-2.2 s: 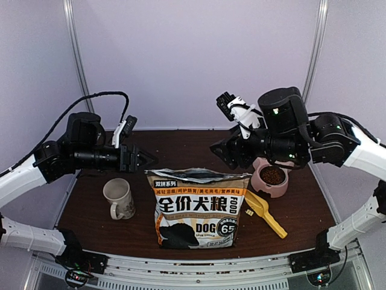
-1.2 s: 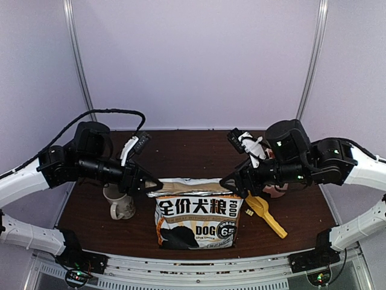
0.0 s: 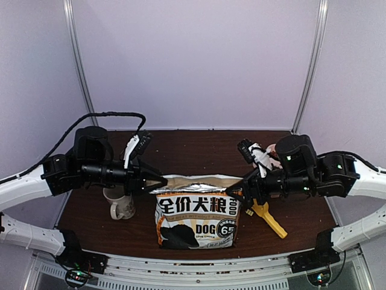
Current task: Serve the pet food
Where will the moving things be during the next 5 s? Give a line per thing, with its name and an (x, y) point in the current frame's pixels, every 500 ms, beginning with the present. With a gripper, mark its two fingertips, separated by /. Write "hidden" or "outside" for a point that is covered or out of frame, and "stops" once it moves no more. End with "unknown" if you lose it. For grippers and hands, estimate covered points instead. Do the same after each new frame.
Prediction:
robot's left gripper: (163, 175)/(166, 182) (164, 184)/(166, 187) (165, 186)/(166, 187) (165, 186)/(166, 187) (165, 184)/(165, 185) (164, 183)/(164, 183) (163, 183)/(164, 184) (163, 184)/(163, 184) (165, 178)/(166, 186) (166, 183)/(166, 183) (166, 182)/(166, 182)
robot's right gripper: (227, 190)/(240, 179) (236, 173)/(248, 162) (231, 177)/(236, 170) (229, 183)/(230, 181) (234, 183)/(235, 182) (233, 176)/(236, 170) (189, 176)/(195, 161) (187, 181)/(188, 179) (188, 181)/(188, 181) (211, 164)/(217, 152) (242, 184)/(251, 182)

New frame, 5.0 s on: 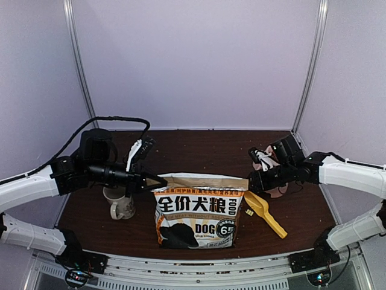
blue binder clip: hidden hidden hidden hidden hidden hidden (195, 168) (192, 169) (188, 169) stops
robot's left gripper: (166, 182)/(166, 182) (166, 182)/(166, 183) (165, 183)/(166, 183) (165, 183)/(165, 183) (165, 183)/(165, 183) (159, 161)/(166, 176) (181, 162)/(185, 176) (185, 168)/(187, 182) (187, 172)/(187, 178) (187, 177)/(187, 178) (187, 176)/(187, 177)
robot's right gripper: (242, 187)/(250, 185) (239, 198)/(245, 196) (237, 204)/(242, 202) (237, 202)/(237, 202) (249, 157)/(249, 157) (222, 146)/(222, 146) (188, 164)/(188, 163) (186, 163)/(186, 163) (184, 166)/(184, 166) (184, 170)/(186, 165) (190, 162)/(195, 149)

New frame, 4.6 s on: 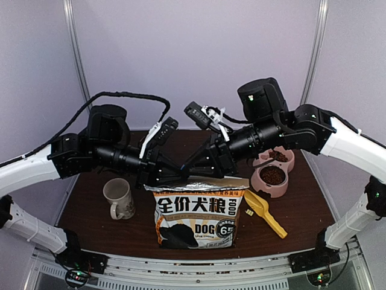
blue binder clip: (186, 169) (186, 169) (185, 170) (186, 172) (184, 171) (179, 169) (173, 170) (172, 171) (173, 162) (173, 174) (174, 176)
robot's left gripper: (187, 177)/(187, 178) (186, 176)/(186, 177) (186, 176)/(186, 177) (186, 178)/(186, 178) (166, 153)/(169, 171) (156, 166)/(162, 176) (160, 177)/(162, 181) (162, 181)/(162, 181) stops
robot's right gripper: (184, 172)/(187, 164) (190, 162)/(195, 149) (184, 169)/(188, 160) (185, 166)/(187, 162) (187, 162)/(189, 159) (179, 162)/(180, 159) (172, 164)/(173, 162) (171, 165)/(172, 163) (173, 157)/(174, 155) (172, 167)/(173, 166) (171, 169)/(171, 168)

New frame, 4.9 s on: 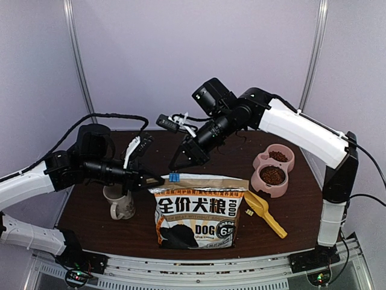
yellow binder clip: (249, 212) (249, 212) (249, 212) (249, 212) (249, 212) (249, 212) (249, 209) (254, 190) (255, 168) (230, 155) (219, 151)
yellow plastic scoop: (264, 211) (264, 211) (264, 211) (264, 211) (264, 211) (265, 207) (266, 205) (268, 203) stops
robot's left gripper: (163, 182)/(164, 182) (164, 181)/(164, 181) (149, 159)/(157, 173) (130, 147)/(144, 154) (132, 146)/(149, 150) (132, 145)/(149, 150) (131, 143)/(147, 148) (134, 140)/(148, 145) (172, 128)/(183, 137) (203, 145)/(215, 155) (215, 152)/(220, 157)
robot's right gripper: (171, 169)/(171, 168) (171, 178)/(175, 169) (220, 151)/(229, 143) (247, 198)/(257, 195) (248, 206)/(257, 203) (248, 207)/(252, 206) (245, 205)/(246, 205) (246, 200)/(247, 200) (263, 146)/(263, 146) (234, 135)/(234, 135) (219, 140)/(219, 140)

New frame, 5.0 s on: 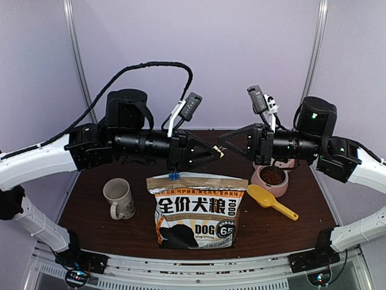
yellow binder clip: (219, 151) (220, 155) (222, 156) (223, 156) (222, 157) (222, 161) (223, 164) (216, 161) (202, 159) (193, 166) (190, 170)
robot's left gripper: (215, 152)/(220, 157) (219, 151)/(220, 153) (218, 155)/(220, 156) (218, 156)/(219, 157) (217, 159)/(217, 160) (217, 162)/(218, 163) (217, 164)/(218, 165) (198, 150)/(203, 161) (158, 166)/(165, 174) (157, 173)/(162, 180) (158, 172)/(162, 179)
robot's right gripper: (219, 140)/(219, 140) (219, 140)/(219, 140) (219, 142)/(219, 142) (221, 144)/(223, 139) (227, 149)/(226, 142) (222, 156)/(218, 152) (220, 155)/(218, 154) (218, 153)/(217, 151) (195, 154)/(197, 152) (186, 162)/(188, 160) (184, 163)/(186, 161)

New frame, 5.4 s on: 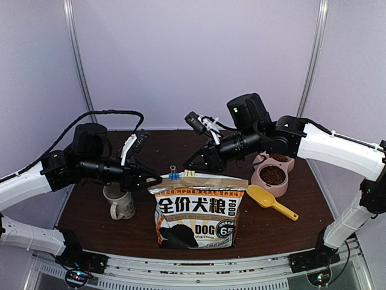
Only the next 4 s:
yellow binder clip: (189, 173) (195, 176) (212, 176) (215, 177) (218, 177) stops
robot's left gripper: (159, 176)/(161, 180) (160, 179)/(160, 179) (160, 179)/(160, 179) (160, 179)/(160, 179) (159, 177)/(161, 181) (156, 145)/(166, 157) (112, 138)/(129, 138) (62, 165)/(80, 157) (69, 172)/(88, 168)
robot's right gripper: (185, 166)/(186, 164) (191, 169)/(192, 167) (208, 170)/(209, 167) (213, 170)/(214, 168) (214, 173)/(216, 167) (215, 159)/(226, 145) (247, 146)/(266, 148) (294, 151)/(311, 158) (299, 158)/(318, 163)

